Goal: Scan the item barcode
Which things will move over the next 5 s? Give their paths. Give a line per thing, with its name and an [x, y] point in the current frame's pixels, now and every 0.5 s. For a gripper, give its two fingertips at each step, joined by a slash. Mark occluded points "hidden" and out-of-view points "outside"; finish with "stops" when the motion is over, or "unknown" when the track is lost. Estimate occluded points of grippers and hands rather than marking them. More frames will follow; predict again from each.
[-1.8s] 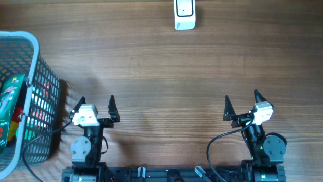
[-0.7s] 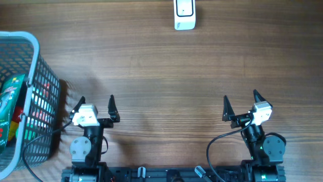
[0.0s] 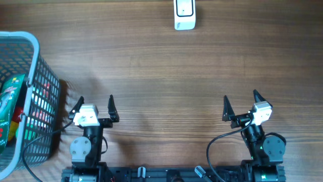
robot's left gripper: [83, 97]/[111, 96] [90, 101]/[116, 101] [90, 99]/[117, 99] [105, 96]/[129, 96] [81, 85]/[109, 79] [17, 75]/[49, 52] [3, 133]/[4, 100] [27, 142]/[21, 115] [38, 142]/[34, 123] [19, 130]/[15, 112] [5, 75]/[5, 56]

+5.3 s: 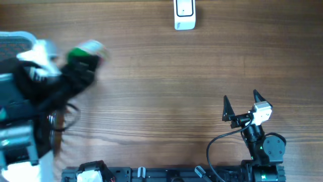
small jar with green lid: [88, 54] [152, 89] [175, 98] hidden hidden [153, 84] stops
green 3M glove package: hidden [8, 112] [8, 112] [8, 112] [8, 112] [8, 112] [8, 112] [8, 112] [4, 100] [9, 53] [52, 47]
robot's left gripper: [91, 70]/[104, 61] [146, 92]/[164, 91] [167, 99]/[183, 99] [159, 99]/[176, 95] [148, 94]/[165, 77] [107, 71]/[128, 51] outside [27, 109]/[9, 89] [9, 97]/[9, 97] outside [71, 57]/[71, 57]

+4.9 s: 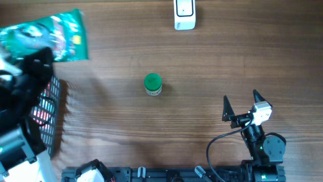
green 3M glove package: [40, 39] [112, 57] [176, 64] [190, 82] stops
small pink and white pack: [40, 119] hidden [40, 119] [40, 119] [40, 119] [40, 119] [40, 119] [40, 119] [18, 102] [36, 84] [136, 86]
robot's left gripper: [50, 50]/[50, 50] [131, 71]/[131, 71] [182, 83]/[182, 83] [178, 83]/[198, 92] [69, 47]/[97, 34] [7, 106]/[7, 75] [32, 126]/[34, 101] [42, 131]/[44, 117] [28, 119]/[30, 108] [20, 81]/[23, 68] [137, 82]/[148, 79]

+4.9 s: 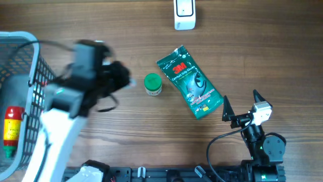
small pink and white pack: [128, 82] [169, 101] [167, 99] stops
light teal packet: [42, 101] [42, 101] [42, 101] [42, 101] [42, 101] [42, 101] [42, 101] [22, 94] [14, 81] [70, 65] [170, 64]
robot's left gripper: [121, 78]/[131, 73] [166, 100]/[176, 101] [156, 82]/[178, 93] [51, 45]/[83, 27] outside [27, 92]/[41, 70] [37, 101]/[46, 89] [39, 100]/[39, 100] outside [80, 53]/[80, 53] [172, 59]/[172, 59]

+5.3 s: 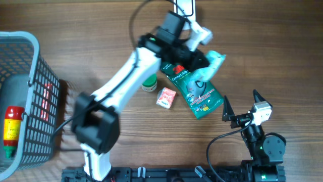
light teal packet: [208, 68] [233, 83] [239, 87] stops
red sauce bottle with yellow label: [13, 130] [13, 130] [13, 130] hidden [13, 130] [13, 130] [14, 128] [46, 114] [98, 93] [149, 71] [182, 73]
robot's left gripper: [210, 64]/[210, 64] [224, 76]/[231, 78] [171, 41]/[184, 40] [19, 63]/[43, 34] outside [17, 133]/outside [30, 134]/[17, 126] [24, 116]/[17, 109] [1, 65]/outside [139, 57]/[147, 54] [178, 78]/[189, 76]

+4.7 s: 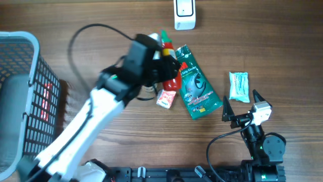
red sauce bottle with yellow label: [170, 63] [189, 80] [200, 97] stops
slim red packet: [46, 101] [46, 101] [46, 101] [46, 101] hidden hidden [46, 101] [44, 100] [46, 98] [49, 96] [52, 95]
robot's left gripper: [168, 68]/[178, 66] [189, 84]/[199, 84] [188, 96]/[212, 97] [156, 76]/[184, 75] outside/[12, 46] outside [44, 112]/[23, 101] [39, 126]/[20, 115] [43, 111]/[27, 98] [42, 102]/[23, 85] [48, 98]/[34, 78]

